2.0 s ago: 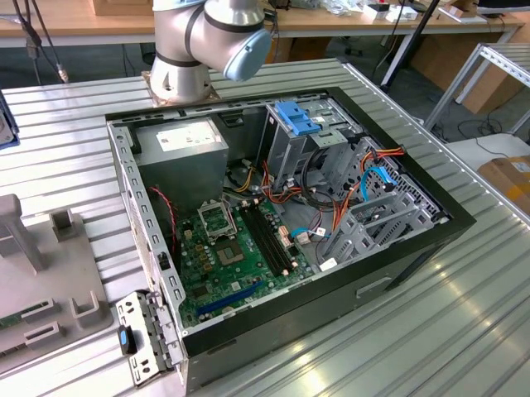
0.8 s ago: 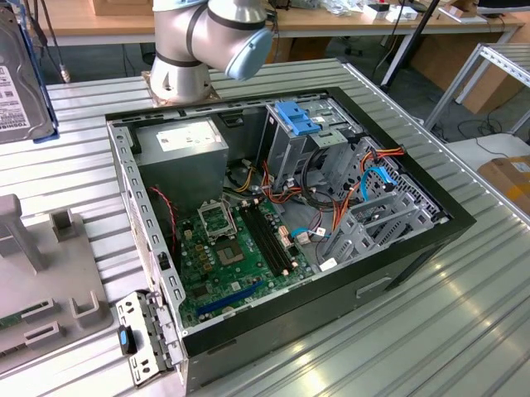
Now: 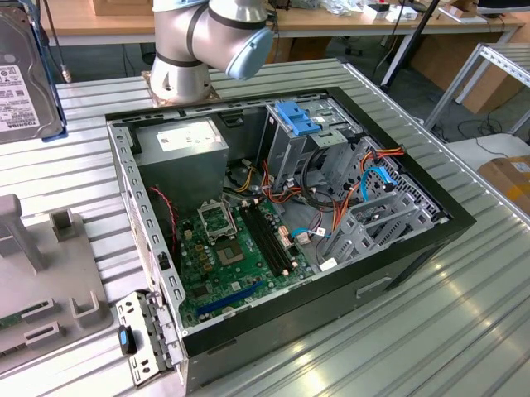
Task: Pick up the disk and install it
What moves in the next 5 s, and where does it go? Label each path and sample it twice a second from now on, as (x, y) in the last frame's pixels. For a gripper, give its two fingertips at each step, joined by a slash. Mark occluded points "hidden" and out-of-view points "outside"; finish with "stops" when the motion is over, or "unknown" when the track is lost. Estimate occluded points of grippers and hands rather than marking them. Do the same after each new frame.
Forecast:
hard disk in blue caddy: (18, 81) (24, 78) (31, 76) (41, 73) (45, 73) (47, 72) (52, 71) (68, 70) (88, 68) (101, 67) (122, 65)
gripper: outside outside outside outside outside/(1, 43) outside/(3, 43) (8, 27)/(12, 42) (25, 26)/(29, 41) (53, 25)/(58, 39) (72, 24)/(78, 38) (93, 23)/(100, 37)

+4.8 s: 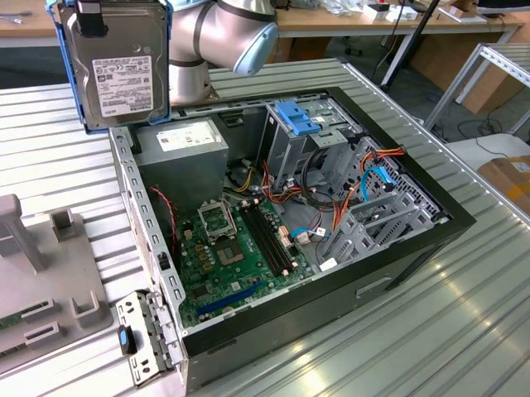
hard disk in blue caddy: (116, 65) (130, 64) (142, 63) (152, 62) (156, 62) (166, 60) (178, 59) (185, 59) (186, 61) (190, 65) (193, 69)
gripper: (84, 24)/(90, 37) (104, 23)/(111, 36) (121, 22)/(128, 35) (128, 22)/(135, 35) (128, 22)/(136, 35) (142, 21)/(150, 34) (161, 21)/(169, 33) (164, 21)/(173, 33) (165, 21)/(174, 34) (170, 27)/(178, 40) (173, 31)/(182, 44)

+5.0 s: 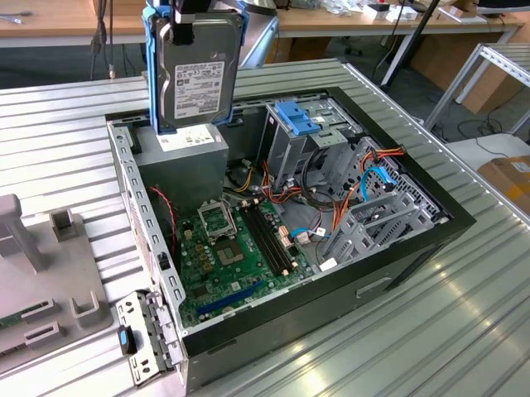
hard disk in blue caddy: (193, 69) (195, 72) (197, 74) (198, 76) (199, 78) (201, 81) (204, 84) (208, 85) (213, 85) (223, 87) (228, 89)
gripper: (173, 31)/(182, 44) (175, 33)/(184, 47) (177, 36)/(186, 49) (178, 37)/(187, 51) (179, 39)/(189, 53) (181, 42)/(191, 56) (185, 45)/(195, 60) (186, 46)/(196, 60) (195, 45)/(205, 59) (204, 47)/(215, 61) (211, 51)/(221, 66)

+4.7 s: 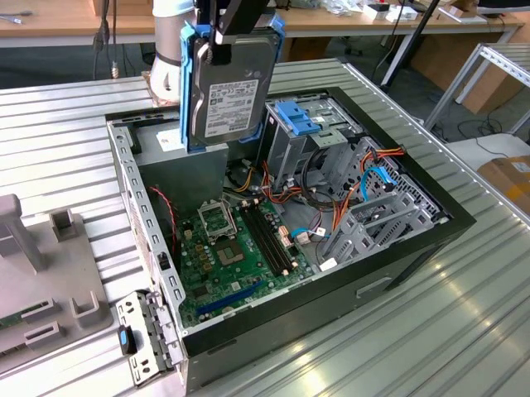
hard disk in blue caddy: (227, 88) (229, 89) (231, 91) (233, 93) (234, 94) (237, 97) (239, 100) (242, 103) (246, 108) (253, 114) (259, 120)
gripper: (207, 49)/(218, 63) (214, 54)/(225, 69) (215, 56)/(226, 70) (215, 56)/(226, 70) (215, 56)/(226, 70) (216, 58)/(228, 73) (220, 63)/(232, 78) (222, 66)/(234, 81) (227, 65)/(239, 81) (232, 70)/(245, 86) (239, 77)/(251, 93)

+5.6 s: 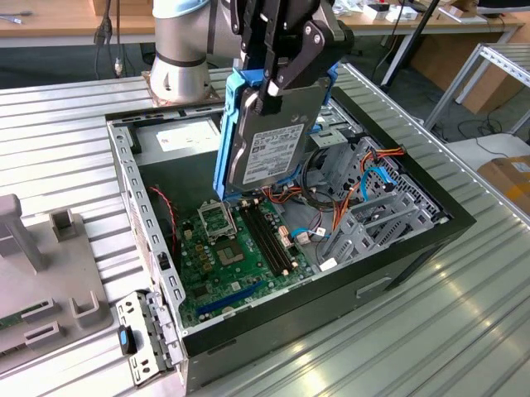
hard disk in blue caddy: (271, 134) (272, 135) (273, 135) (277, 134) (282, 133) (283, 133) (286, 132) (287, 132) (293, 133) (299, 134) (312, 150)
gripper: (252, 92)/(265, 110) (253, 94)/(267, 112) (253, 94)/(267, 112) (261, 93)/(275, 111) (266, 92)/(280, 110) (266, 92)/(280, 110) (269, 92)/(284, 109) (270, 92)/(284, 109) (272, 91)/(286, 108) (283, 93)/(297, 110) (296, 106)/(311, 124)

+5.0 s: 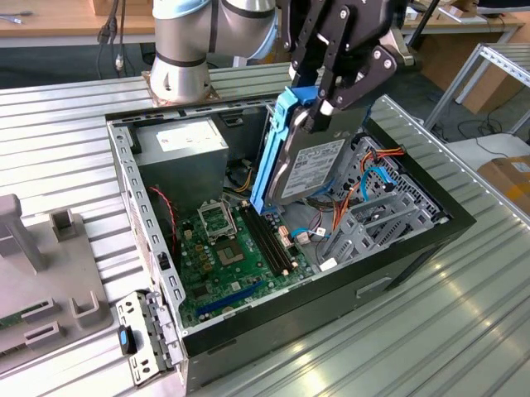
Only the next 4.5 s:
hard disk in blue caddy: (312, 150) (324, 160) (331, 161) (342, 158) (351, 165) (360, 171) (368, 172) (382, 166) (393, 161) (402, 158)
gripper: (296, 106)/(311, 124) (309, 121)/(326, 140) (315, 120)/(332, 139) (327, 118)/(344, 136) (334, 117)/(351, 136) (352, 130)/(370, 150) (360, 129)/(378, 148) (377, 125)/(396, 143) (392, 121)/(410, 139) (406, 118)/(424, 135)

